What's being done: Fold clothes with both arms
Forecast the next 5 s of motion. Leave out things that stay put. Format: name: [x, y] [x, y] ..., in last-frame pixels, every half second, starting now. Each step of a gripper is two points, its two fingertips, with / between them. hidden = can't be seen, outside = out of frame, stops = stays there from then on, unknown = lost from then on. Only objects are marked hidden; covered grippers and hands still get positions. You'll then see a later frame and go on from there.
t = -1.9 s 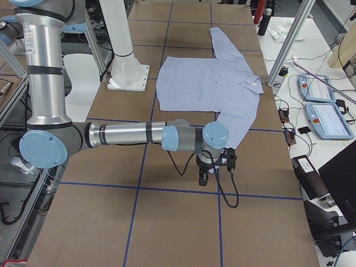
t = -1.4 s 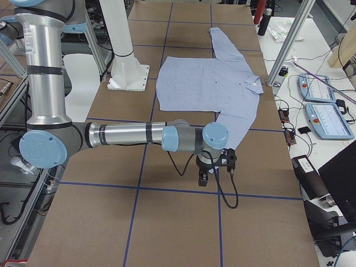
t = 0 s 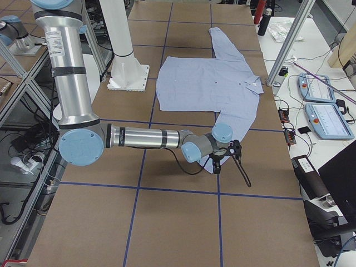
light blue shirt: [214, 92] [214, 92] [214, 92] [214, 92] [214, 92] [214, 91] [214, 90] [214, 89] [212, 85] [211, 83] [211, 82]
robot's right gripper: [213, 154]/[215, 170] [209, 156]/[210, 171] [204, 157]/[206, 172] [204, 161]/[204, 171] [204, 162]/[204, 170] [204, 164]/[205, 165] [208, 156]/[208, 156] [219, 129]/[219, 129] [236, 91]/[236, 91] [242, 66]/[242, 66] [243, 56]/[243, 57]

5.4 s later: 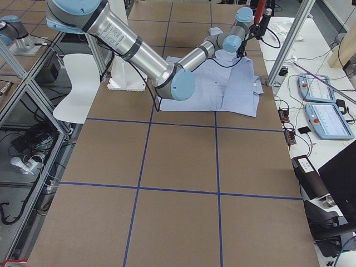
robot's right gripper: [238, 57]/[238, 57] [233, 62]/[233, 63] [228, 64]/[228, 65] [226, 60]/[231, 66] [228, 64]/[234, 71] [233, 67]/[236, 75] [233, 72]/[234, 80] [232, 73]/[233, 81] [233, 76]/[233, 79] [233, 73]/[233, 75] [234, 64]/[234, 65]

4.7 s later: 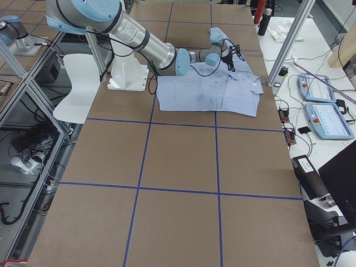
robot's left gripper: outside/[211, 1] outside/[213, 2] [214, 6]/[215, 11] [212, 17]/[214, 22] [216, 25]/[217, 29] [215, 27]/[216, 31] [216, 30]/[216, 30] [219, 28]/[219, 28] [230, 21]/[230, 21] [235, 27]/[235, 27] [232, 47]/[232, 47]
robot's right gripper: [234, 69]/[234, 70] [235, 61]/[235, 62] [235, 51]/[235, 59] [232, 52]/[231, 62] [229, 57]/[229, 67] [229, 57]/[229, 68] [229, 57]/[229, 68] [226, 65]/[226, 75] [213, 81]/[214, 91] [204, 97]/[207, 107] [204, 108]/[207, 119]

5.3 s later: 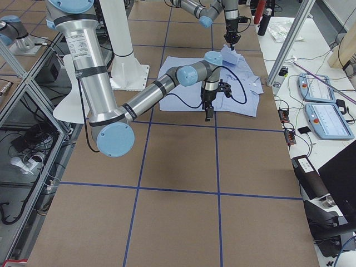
robot's left gripper: [232, 51]/[233, 51] [235, 50]/[235, 50] [234, 53]/[234, 53] [232, 63]/[232, 63] [221, 80]/[221, 80] [217, 86]/[217, 86] [214, 86]/[220, 86] [224, 77]/[232, 76] [244, 63]/[251, 64] [250, 56]/[257, 58] [248, 54]/[254, 57]
robot's right gripper: [204, 110]/[207, 121] [204, 112]/[208, 122] [204, 112]/[208, 123] [204, 113]/[208, 124] [204, 113]/[207, 124] [204, 113]/[208, 124] [205, 111]/[208, 122] [207, 107]/[210, 118] [209, 100]/[212, 112] [209, 97]/[211, 109] [208, 97]/[210, 109]

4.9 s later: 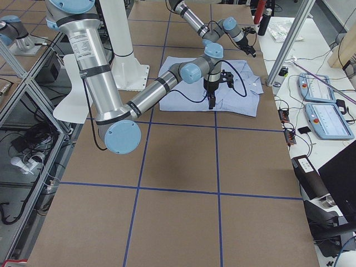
robot's left gripper: [249, 55]/[255, 57] [247, 55]/[251, 59] [244, 58]/[247, 63] [244, 60]/[246, 62] [246, 59]/[246, 59] [246, 56]/[246, 56] [247, 54]/[247, 55] [243, 45]/[246, 50] [228, 36]/[230, 41] [208, 32]/[209, 36] [201, 36]/[202, 40]
robot's right gripper: [208, 97]/[211, 109] [208, 97]/[210, 109] [208, 98]/[210, 110] [208, 98]/[210, 110] [208, 98]/[210, 110] [208, 99]/[210, 110] [207, 99]/[210, 111] [199, 93]/[201, 105] [185, 93]/[186, 105] [175, 99]/[175, 110] [169, 100]/[169, 111]

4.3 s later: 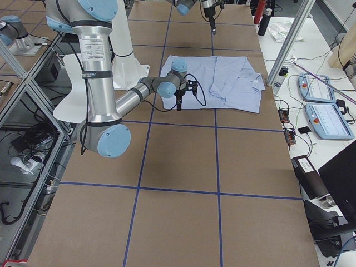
robot's left gripper: [215, 32]/[216, 35] [202, 35]/[203, 39] [201, 37]/[201, 40] [201, 37]/[202, 40] [201, 37]/[202, 40] [201, 37]/[202, 40] [201, 37]/[202, 40] [201, 37]/[202, 40] [201, 37]/[202, 40] [201, 37]/[202, 40] [195, 42]/[196, 45]
robot's right gripper: [179, 98]/[179, 110] [170, 100]/[170, 111] [168, 101]/[168, 110] [165, 103]/[165, 110] [165, 105]/[165, 109] [165, 106]/[165, 108] [164, 106]/[164, 110] [164, 106]/[164, 111] [164, 108]/[164, 110] [164, 108]/[164, 108] [165, 103]/[165, 103]

